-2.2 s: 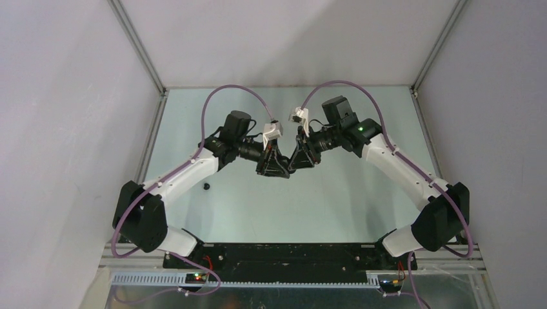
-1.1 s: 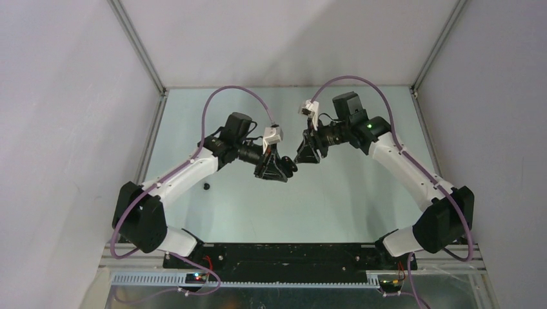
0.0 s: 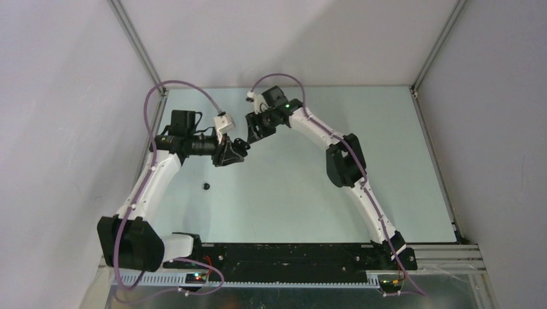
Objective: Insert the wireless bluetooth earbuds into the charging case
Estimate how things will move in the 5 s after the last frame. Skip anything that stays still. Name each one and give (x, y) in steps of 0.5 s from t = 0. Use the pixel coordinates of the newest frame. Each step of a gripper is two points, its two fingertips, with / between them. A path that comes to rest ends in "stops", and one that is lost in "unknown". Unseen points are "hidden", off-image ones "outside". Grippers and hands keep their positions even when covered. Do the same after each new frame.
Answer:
black charging case: (241, 147) (231, 149) (222, 150) (223, 150) (224, 151) (225, 152) (219, 151) (211, 151) stops
robot's left gripper: (242, 154)/(244, 159) (227, 154)/(230, 159) (226, 152)/(229, 158) (227, 154)/(230, 159) (227, 154)/(230, 159) (229, 156)/(231, 162) (227, 154)/(230, 160) (216, 151)/(220, 157) stops
robot's right gripper: (249, 142)/(257, 138) (235, 147)/(245, 141) (228, 153)/(237, 148) (233, 153)/(238, 150) (239, 153)/(242, 151) (284, 155)/(286, 154) (260, 155)/(269, 148) (213, 193)/(219, 175) (207, 188)/(214, 172) (204, 193)/(210, 178) (207, 187)/(208, 184)

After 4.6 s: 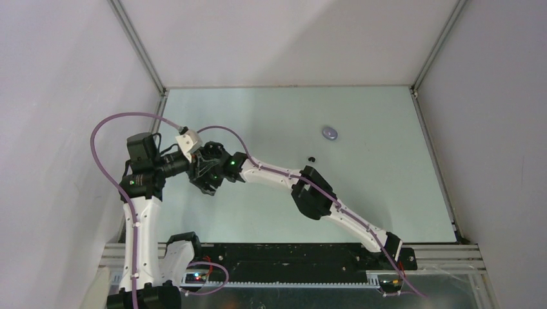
black charging case: (210, 152) (210, 151) (216, 147) (244, 143) (265, 143) (264, 144) (263, 143) (261, 141) (259, 143) stops
robot's left gripper: (216, 153)/(219, 159) (216, 153)/(220, 159) (217, 149)/(221, 155) (249, 146)/(251, 151) (268, 151)/(269, 156) (266, 151)/(267, 156) (265, 151)/(267, 155) (262, 146)/(264, 151) (262, 148)/(263, 154) (259, 151)/(261, 157) (258, 150)/(259, 156)
robot's right gripper: (204, 192)/(210, 178) (207, 186)/(208, 184) (241, 170)/(242, 169) (296, 166)/(297, 165) (309, 175)/(312, 171) (312, 171)/(319, 164) (319, 175)/(326, 172) (316, 177)/(322, 175) (310, 172)/(315, 168) (314, 160)/(321, 155) (312, 171)/(319, 169)

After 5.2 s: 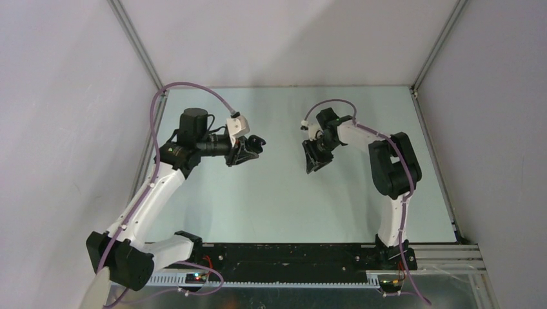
black charging case: (256, 144) (255, 143) (255, 143) (256, 143) (256, 143) (256, 143) (256, 143) (256, 143) (258, 145) (263, 148) (267, 155)
black earbud: hidden hidden (327, 161) (327, 161) (327, 161) (327, 161) (327, 162) (326, 163) (326, 154) (315, 142) (294, 150)
robot's left gripper: (257, 149)/(259, 155) (257, 148)/(259, 154) (257, 147)/(259, 153) (257, 147)/(259, 153) (258, 147)/(260, 153) (258, 147)/(260, 153) (258, 148)/(260, 154) (258, 148)/(260, 154) (258, 148)/(260, 154) (264, 153)/(266, 159) (269, 162)/(270, 168)
robot's right gripper: (308, 172)/(314, 170) (312, 165)/(318, 164) (331, 154)/(335, 154) (334, 157)/(338, 157) (331, 156)/(334, 154) (330, 159)/(334, 157) (329, 160)/(333, 158) (326, 162)/(329, 161) (326, 161)/(326, 161) (324, 131)/(324, 131) (288, 160)/(288, 159)

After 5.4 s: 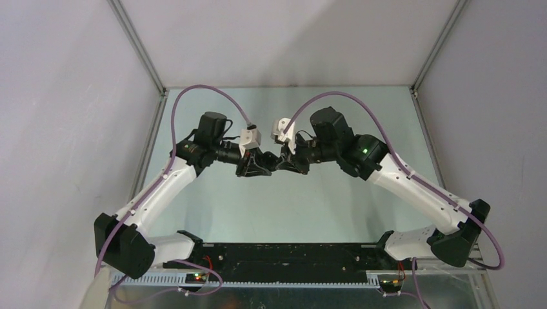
robot's right gripper: (276, 166)/(276, 165) (275, 164)/(276, 163) (275, 166)/(275, 165) (275, 167)/(275, 166) (275, 168)/(275, 168) (272, 173)/(273, 167) (282, 175)/(287, 150) (303, 142)/(318, 123) (316, 138)/(333, 129) (315, 146)/(325, 140) (314, 145)/(322, 143)

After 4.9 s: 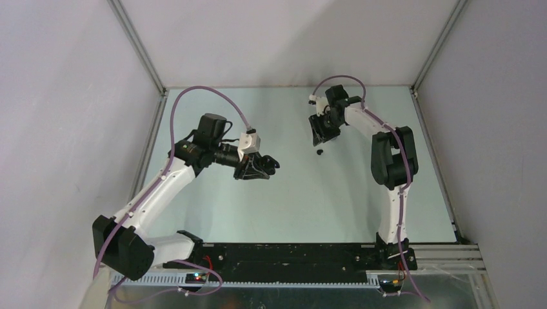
black earbud: (320, 152) (320, 152) (320, 152) (315, 160) (315, 162) (315, 162) (315, 162) (315, 162) (315, 162) (316, 161) hidden
robot's right gripper: (315, 145)/(322, 142) (316, 150)/(324, 148) (313, 151)/(321, 148) (308, 159)/(312, 158) (310, 166)/(314, 163) (312, 162)/(316, 159) (312, 165)/(316, 162) (311, 166)/(315, 162) (311, 165)/(316, 161) (312, 164)/(317, 159) (316, 161)/(317, 160)

